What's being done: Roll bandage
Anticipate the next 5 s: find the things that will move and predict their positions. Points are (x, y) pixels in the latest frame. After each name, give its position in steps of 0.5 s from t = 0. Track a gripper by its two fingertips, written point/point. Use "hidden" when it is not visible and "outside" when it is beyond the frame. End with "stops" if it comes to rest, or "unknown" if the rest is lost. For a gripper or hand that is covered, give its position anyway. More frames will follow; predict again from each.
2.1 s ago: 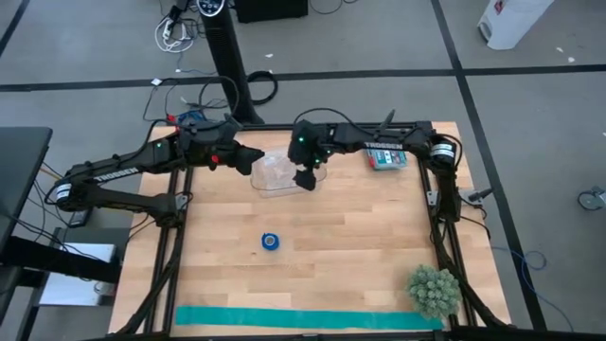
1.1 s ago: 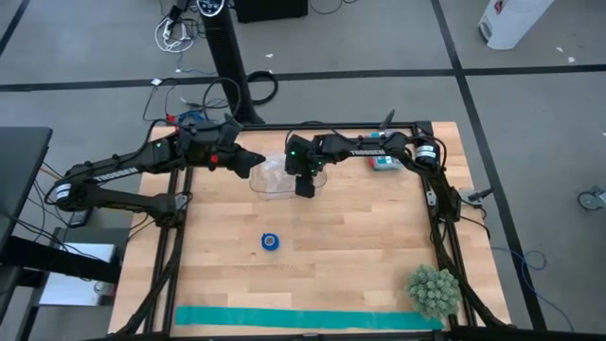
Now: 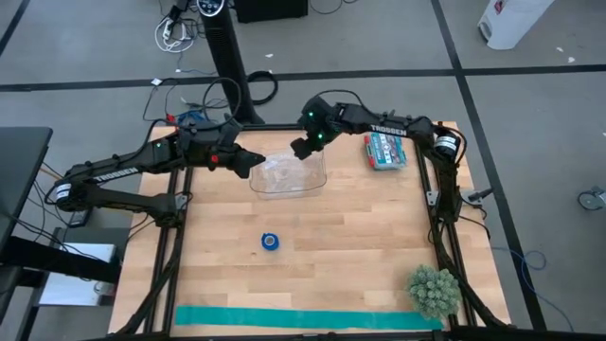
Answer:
clear plastic zip bag: (282, 172) (282, 172) (284, 172) (288, 172) (295, 170) (295, 170) (295, 169) (296, 157) (301, 149) stops
clear plastic container: (288, 175) (288, 175) (289, 175) (293, 174) (302, 170) stops
robot's left gripper: (263, 157)/(266, 159) (263, 158)/(266, 160) (264, 158)/(266, 160) (265, 159)/(267, 160) (265, 159)/(267, 160) (265, 161)/(268, 163) (266, 160)/(268, 162) (270, 150)/(272, 152) (265, 142)/(267, 144) (267, 135)/(269, 139) (268, 144)/(270, 152)
robot's right gripper: (295, 157)/(300, 154) (284, 175)/(293, 169) (294, 173)/(302, 167) (312, 173)/(320, 166) (309, 169)/(317, 163) (309, 169)/(318, 164) (307, 161)/(310, 159) (304, 152)/(304, 152) (328, 131)/(328, 131) (325, 132)/(325, 132) (323, 134)/(323, 134)

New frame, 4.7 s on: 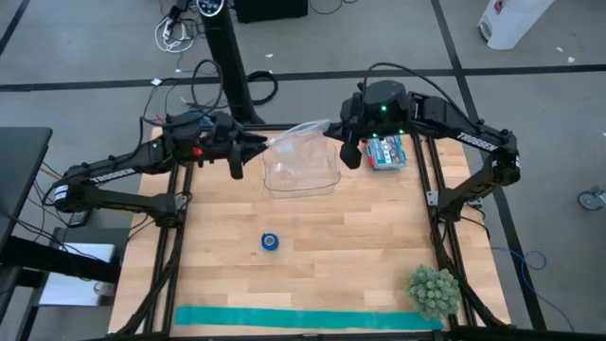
clear plastic zip bag: (300, 150) (299, 148) (295, 148) (290, 149) (289, 152) (280, 174) (276, 181) (281, 178) (289, 173) (291, 180) (291, 182)
robot's left gripper: (268, 139)/(270, 145) (268, 143)/(270, 150) (269, 144)/(270, 152) (269, 139)/(270, 145) (269, 141)/(269, 141) (260, 167)/(260, 167) (258, 172)/(258, 172) (263, 171)/(263, 171) (269, 164)/(269, 164) (280, 166)/(280, 166) (284, 167)/(284, 167)
robot's right gripper: (325, 134)/(325, 134) (323, 134)/(323, 134) (322, 129)/(322, 129) (314, 135)/(314, 135) (318, 148)/(319, 144) (308, 170)/(308, 163) (292, 177)/(291, 163) (287, 183)/(285, 166) (283, 188)/(280, 171) (278, 197)/(276, 181) (280, 195)/(279, 180)

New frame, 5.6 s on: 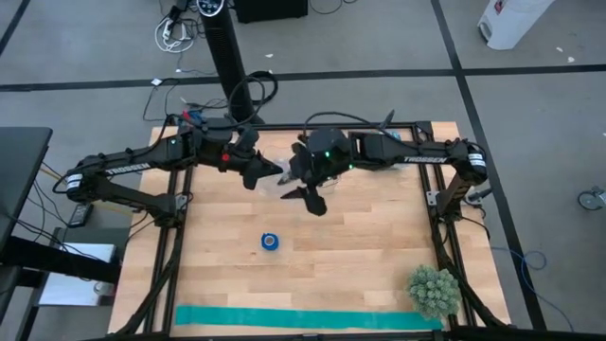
clear plastic zip bag: (289, 179) (286, 186) (276, 199) (260, 199) (255, 204) (249, 208) (247, 214) (245, 224) (240, 233) stops
robot's left gripper: (283, 170)/(283, 170) (282, 173)/(282, 173) (273, 187)/(273, 187) (248, 192)/(248, 192) (225, 212)/(225, 212) (220, 206)/(221, 206) (244, 208)/(244, 208) (240, 217)/(240, 217) (236, 230)/(236, 230) (233, 237)/(233, 237) (233, 238)/(233, 238)
robot's right gripper: (282, 199)/(279, 187) (290, 199)/(286, 188) (293, 188)/(291, 176) (292, 201)/(290, 190) (280, 235)/(277, 225) (275, 245)/(271, 233) (281, 252)/(276, 240) (277, 252)/(272, 239) (274, 249)/(270, 236) (273, 255)/(268, 243) (281, 255)/(277, 243)

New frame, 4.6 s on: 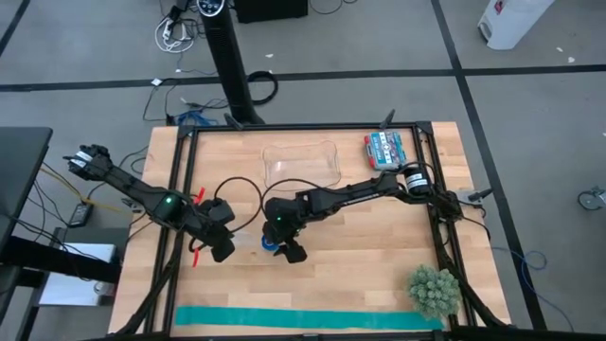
blue bandage roll: (270, 242) (276, 239) (278, 237) (280, 223) (282, 210) (283, 207) (290, 209) (310, 211) (329, 214) (334, 216) (340, 218)
clear plastic zip bag: (241, 237) (241, 237) (241, 237) (254, 235) (264, 231) (268, 214) (270, 213) (283, 216) (297, 220) (304, 224) (312, 228)
robot's left gripper: (233, 236)/(233, 236) (233, 238)/(233, 238) (234, 238)/(234, 238) (242, 238)/(242, 238) (260, 224)/(260, 225) (264, 209)/(264, 209) (265, 205)/(265, 205) (268, 212)/(268, 212) (299, 213)/(299, 213) (312, 220)/(312, 220) (314, 223)/(314, 223)
robot's right gripper: (274, 255)/(268, 243) (285, 251)/(280, 239) (284, 244)/(283, 239) (286, 233)/(286, 233) (288, 217)/(288, 216) (289, 215)/(288, 215) (294, 217)/(294, 217) (307, 222)/(307, 221) (336, 219)/(336, 218) (351, 215)/(351, 215) (346, 223)/(346, 223)

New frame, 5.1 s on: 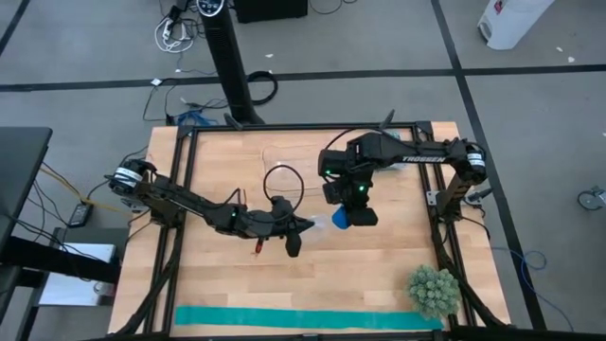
blue bandage roll: (341, 219) (343, 221) (343, 222) (339, 218) (335, 221) (331, 202) (328, 193) (335, 206) (334, 203) (330, 210) (331, 210)
robot's right gripper: (349, 226)/(349, 225) (350, 229)/(350, 228) (348, 229)/(348, 229) (344, 224)/(344, 224) (340, 227)/(340, 227) (344, 221)/(344, 221) (331, 200)/(331, 200) (335, 217)/(335, 216) (334, 211)/(334, 210) (331, 220)/(331, 220) (331, 218)/(331, 218)

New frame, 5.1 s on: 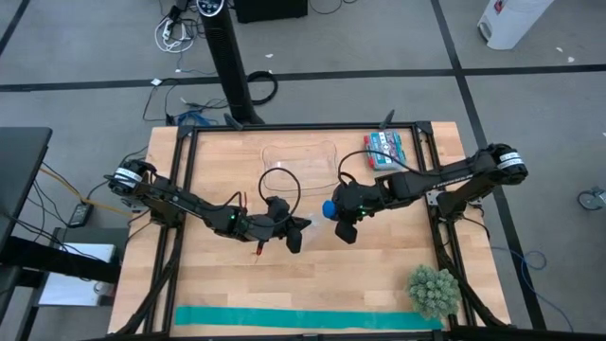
blue bandage roll: (331, 209) (330, 205) (329, 201) (327, 202) (325, 205) (324, 208) (334, 221) (344, 229) (349, 228) (335, 219) (327, 222)
robot's right gripper: (331, 218)/(331, 218) (329, 212)/(329, 212) (329, 209)/(329, 209) (328, 205)/(328, 205) (325, 208)/(325, 208) (323, 218)/(323, 218) (331, 231)/(331, 231) (347, 241)/(348, 237) (348, 242)/(350, 230) (342, 234)/(342, 223) (347, 239)/(346, 232)

